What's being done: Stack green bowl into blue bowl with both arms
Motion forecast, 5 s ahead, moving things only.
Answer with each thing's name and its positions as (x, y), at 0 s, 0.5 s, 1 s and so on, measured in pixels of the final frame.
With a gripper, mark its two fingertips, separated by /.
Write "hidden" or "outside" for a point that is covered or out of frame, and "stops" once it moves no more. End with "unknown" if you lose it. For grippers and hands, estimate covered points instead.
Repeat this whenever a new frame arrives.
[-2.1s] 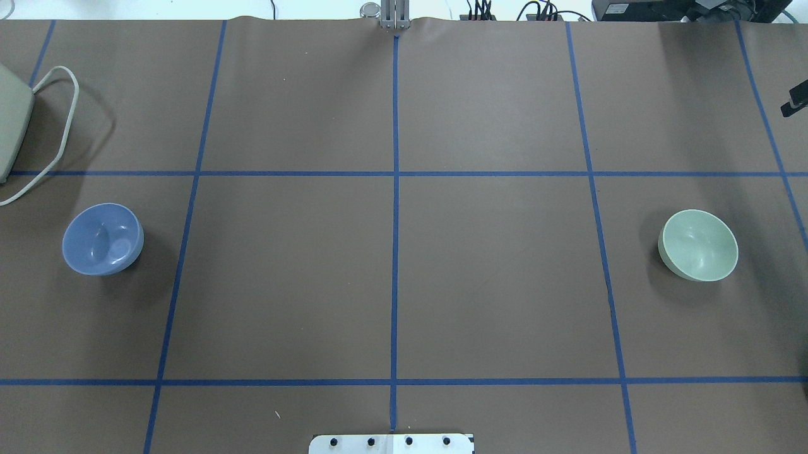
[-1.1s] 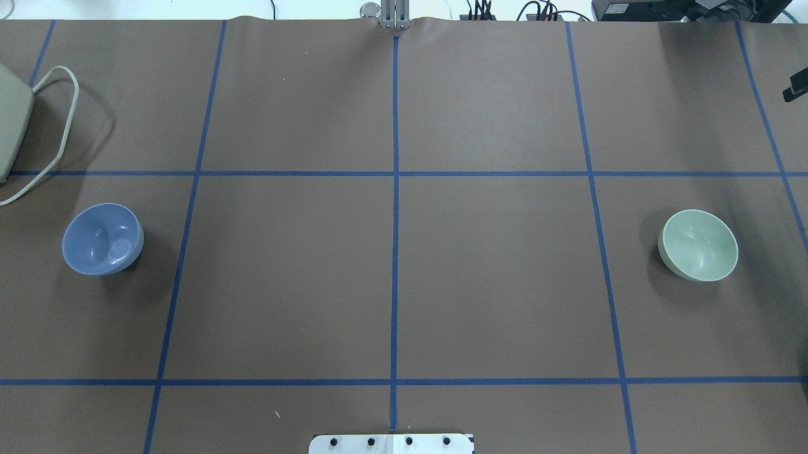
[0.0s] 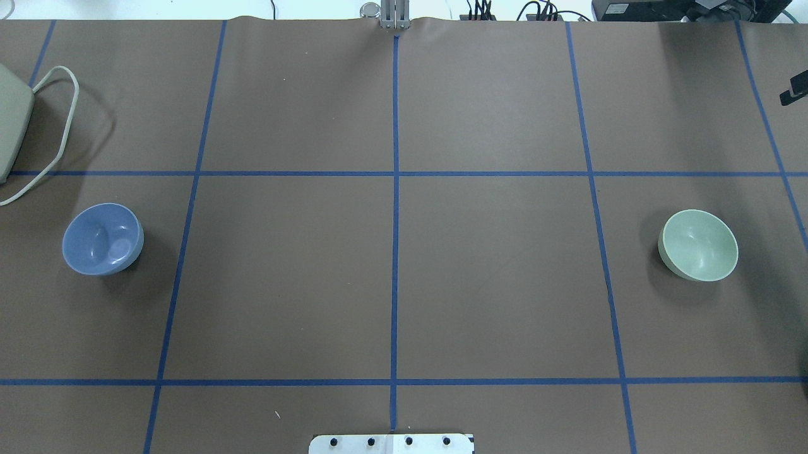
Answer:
blue bowl: (104, 240) (104, 240) (104, 240) (104, 240) (104, 240) (104, 240) (104, 240) (104, 240) (104, 240) (105, 238) (119, 227)
robot's left gripper: outside outside outside/(0, 149) (7, 164)/(52, 170) (41, 181)/(83, 186) (47, 185)/(89, 189) (47, 204)/(89, 208) (58, 221)/(99, 224) (64, 226)/(96, 228) (73, 228)/(90, 229) (84, 228)/(85, 228)
robot's right gripper: (784, 101)/outside (783, 101)/outside (784, 100)/outside (791, 106)/outside (795, 117)/outside (793, 116)/outside (796, 125)/outside (785, 135)/outside (787, 138)/outside stops

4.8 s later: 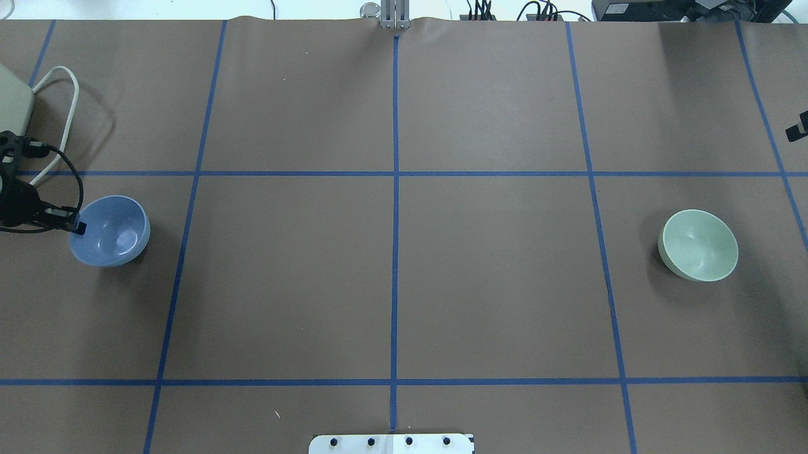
blue bowl: (110, 231) (138, 218) (221, 189) (293, 195) (360, 210) (377, 220) (386, 229) (390, 236) stops
robot's left gripper: (81, 229)/(83, 229) (105, 219)/(107, 219) (181, 184)/(183, 184) (276, 198)/(278, 198) (325, 216)/(327, 216) (345, 228)/(347, 227) (352, 235)/(354, 234) (353, 239)/(356, 239) (340, 238)/(373, 232) (290, 203)/(340, 195) (260, 185)/(312, 178)
robot's right gripper: (790, 137)/outside (795, 143)/outside (803, 167)/outside (772, 198)/outside (727, 211)/(771, 204) (702, 217)/(745, 209) (699, 224)/(742, 216) (701, 225)/(743, 216) (704, 228)/(747, 219) (719, 243)/(761, 235) (714, 245)/(752, 237)

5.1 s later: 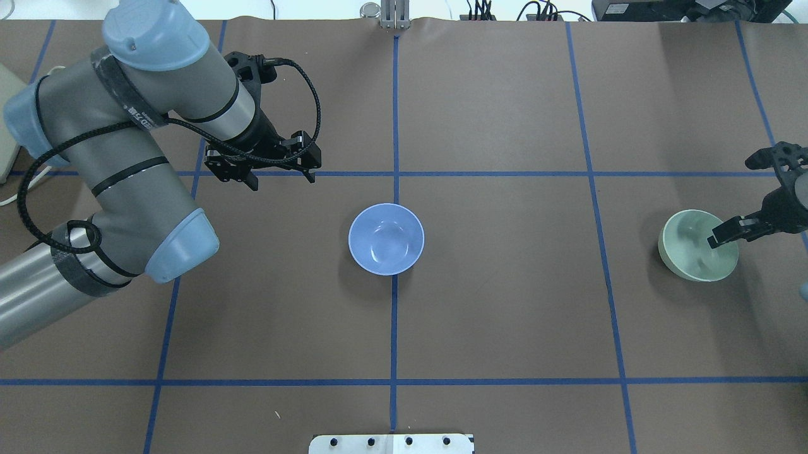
green bowl: (698, 246) (691, 246) (671, 225) (649, 201) (595, 169) (472, 168) (405, 182) (390, 190) (384, 200) (383, 211) (381, 221)
robot's left gripper: (259, 184)/(311, 177) (258, 184)/(310, 177) (249, 184)/(300, 179) (177, 175)/(228, 176) (96, 185)/(146, 192) (23, 210)/(71, 220) outside/(4, 209) outside outside outside outside
robot's right gripper: (710, 243)/(746, 236) (712, 243)/(718, 242) (710, 240)/(712, 240) (692, 218)/(694, 218) (625, 175)/(627, 175) (509, 180)/(511, 180) (440, 195)/(443, 195) (421, 205)/(423, 205) (418, 207)/(420, 208) (418, 223)/(420, 224) (415, 229)/(417, 229)

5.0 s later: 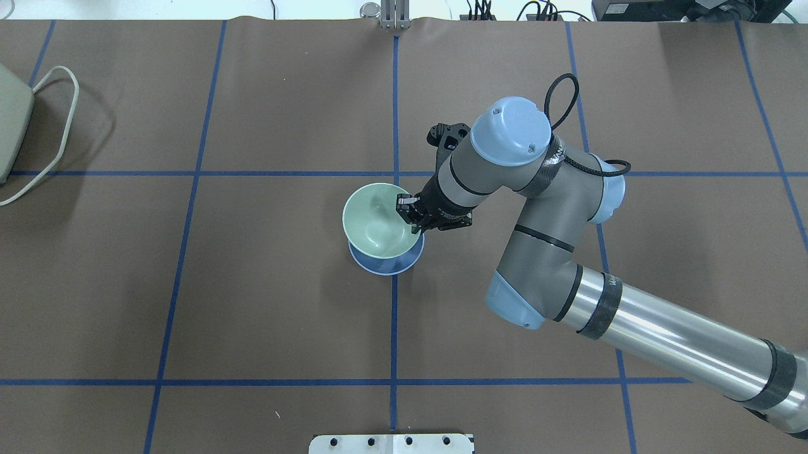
robot's right gripper: (415, 229)/(417, 229) (419, 230)/(421, 231) (420, 231)/(422, 231) (415, 233)/(421, 234) (402, 212)/(446, 221) (498, 135)/(544, 148) (675, 100)/(720, 98) (770, 116)/outside outside outside outside

